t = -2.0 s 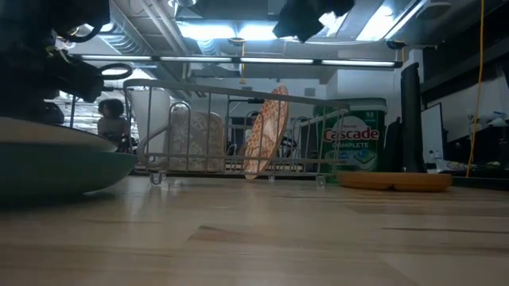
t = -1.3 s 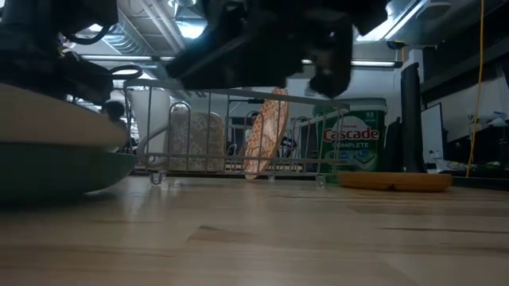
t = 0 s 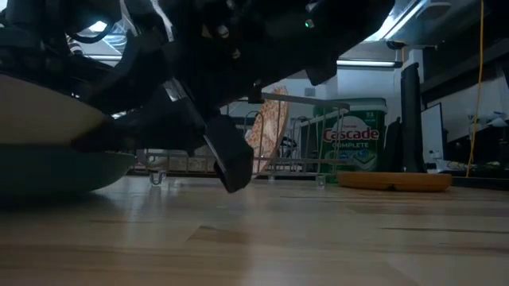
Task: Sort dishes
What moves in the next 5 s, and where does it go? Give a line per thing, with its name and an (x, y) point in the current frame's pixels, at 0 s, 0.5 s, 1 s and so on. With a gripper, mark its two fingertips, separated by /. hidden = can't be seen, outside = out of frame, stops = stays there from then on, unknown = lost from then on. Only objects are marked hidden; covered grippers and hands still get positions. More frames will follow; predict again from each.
white plate with dark stripes: (18, 126) (18, 123) (19, 119) (21, 115) (22, 110) (24, 106) (24, 106) (24, 106) (26, 106) (29, 106) (31, 110)
green plate: (21, 171) (20, 171) (18, 171) (20, 171) (25, 171) (36, 168) (36, 168) (36, 168) (39, 169) (44, 169) (46, 169)
robot's left gripper: (22, 170)/(14, 165) (23, 170)/(14, 164) (41, 118)/(32, 106) (3, 58)/outside outside outside outside outside outside outside outside
robot's right gripper: (71, 137)/(65, 111) (68, 126)/(67, 123) (72, 129)/(71, 126) (79, 132)/(78, 128) (78, 127)/(78, 125) (83, 127)/(83, 125) (83, 127)/(84, 125) (83, 128)/(84, 126) (88, 130)/(88, 128) (91, 130)/(92, 128) (93, 129)/(94, 127)

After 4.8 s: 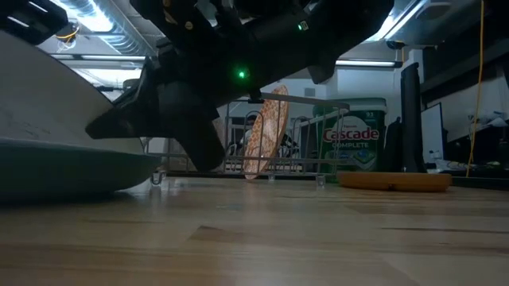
white plate with dark stripes: (29, 108) (33, 113) (35, 113) (35, 110) (35, 106) (38, 100) (40, 94) (43, 87) (45, 88) (49, 85) (55, 67)
robot's right gripper: (89, 126)/(90, 124) (93, 130)/(94, 128) (90, 130)/(92, 126) (91, 131)/(93, 125) (87, 129)/(94, 112) (83, 94)/(92, 79) (93, 93)/(102, 76) (98, 90)/(108, 74) (114, 95)/(121, 75) (143, 102)/(147, 81) (186, 48)/(189, 34)

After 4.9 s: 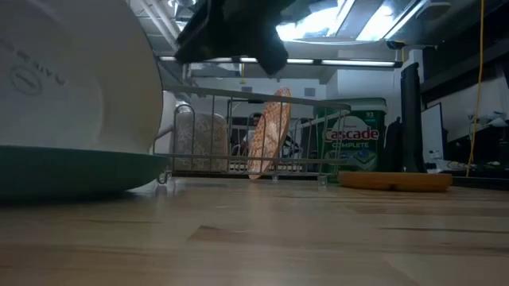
white plate with dark stripes: (52, 71) (67, 48) (101, 31) (163, 24) (226, 17) (239, 29) (237, 56) (243, 74) (247, 84) (250, 97) (249, 115)
robot's left gripper: outside outside outside outside outside outside (238, 24)/(238, 24) (244, 37)/(244, 37) (248, 49)/(248, 49) (248, 63)/(248, 63) (244, 83)/(244, 83)
robot's right gripper: (176, 54)/(179, 40) (217, 14)/(220, 3) (252, 10)/(254, 1) (281, 2)/outside (314, 5)/outside (327, 26)/(330, 22) (333, 42)/(336, 39) (329, 65)/(331, 63) (325, 76)/(327, 74) (325, 77)/(326, 76) (325, 83)/(326, 82)

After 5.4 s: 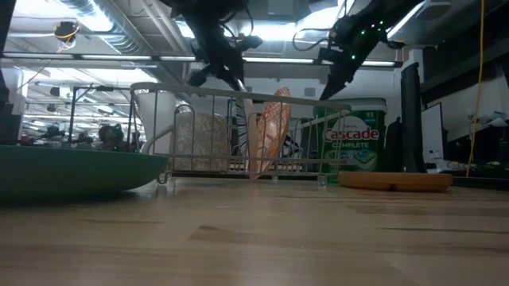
robot's left gripper: (244, 93)/(244, 93) (243, 98)/(249, 95) (249, 90)/(257, 85) (245, 91)/(253, 87) (265, 74)/(270, 68) (267, 52)/(267, 44) (200, 63)/(195, 51) (147, 48)/(135, 34) (125, 36)/(112, 21) (49, 28)/(16, 6) outside
robot's right gripper: (323, 99)/(323, 98) (321, 109)/(321, 108) (321, 109)/(322, 109) (322, 107)/(323, 107) (330, 92)/(332, 93) (354, 82)/(353, 89) (356, 60)/(351, 72) (365, 29)/(353, 45) outside/(311, 12) outside/(254, 12) (147, 63)/(157, 77)

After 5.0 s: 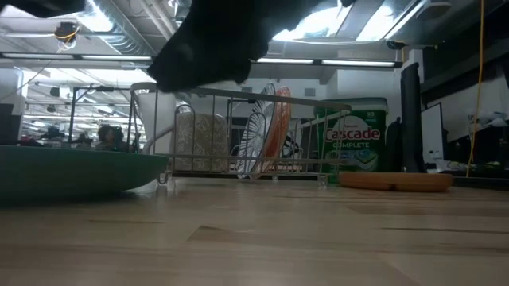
green plate: (51, 171) (51, 171) (51, 171) (51, 171) (51, 171) (51, 171) (60, 171) (63, 148) (65, 130) (78, 110) (89, 98)
robot's left gripper: outside outside outside outside outside outside outside outside outside outside (14, 77)/(13, 77)
robot's right gripper: (147, 63)/(157, 77) (133, 89)/(148, 102) (130, 83)/(147, 94) (131, 83)/(147, 94) (130, 83)/(147, 94) (131, 82)/(147, 94) (131, 82)/(147, 93) (129, 79)/(146, 91) (129, 17)/(144, 36) outside outside

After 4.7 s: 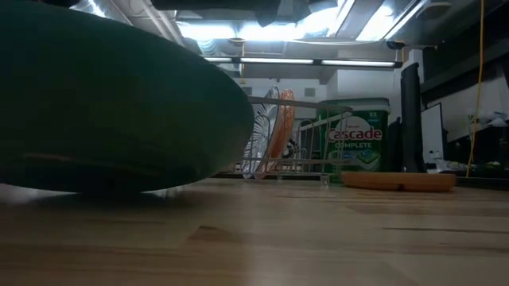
green plate: (86, 98) (96, 95) (120, 98) (123, 173) (127, 178) stops
plain white plate: hidden hidden hidden (139, 71) (169, 52) (241, 12) (295, 17) (309, 27) (315, 37) (307, 79) (302, 102)
robot's left gripper: outside (24, 76)/(23, 76) (56, 14)/(56, 14) outside outside outside outside outside outside (309, 21)/(309, 21) (305, 49)/(305, 49)
robot's right gripper: outside outside outside outside outside outside outside (396, 41)/(405, 38) (380, 89)/(390, 85) (375, 113)/(385, 109) (364, 126)/(374, 121)

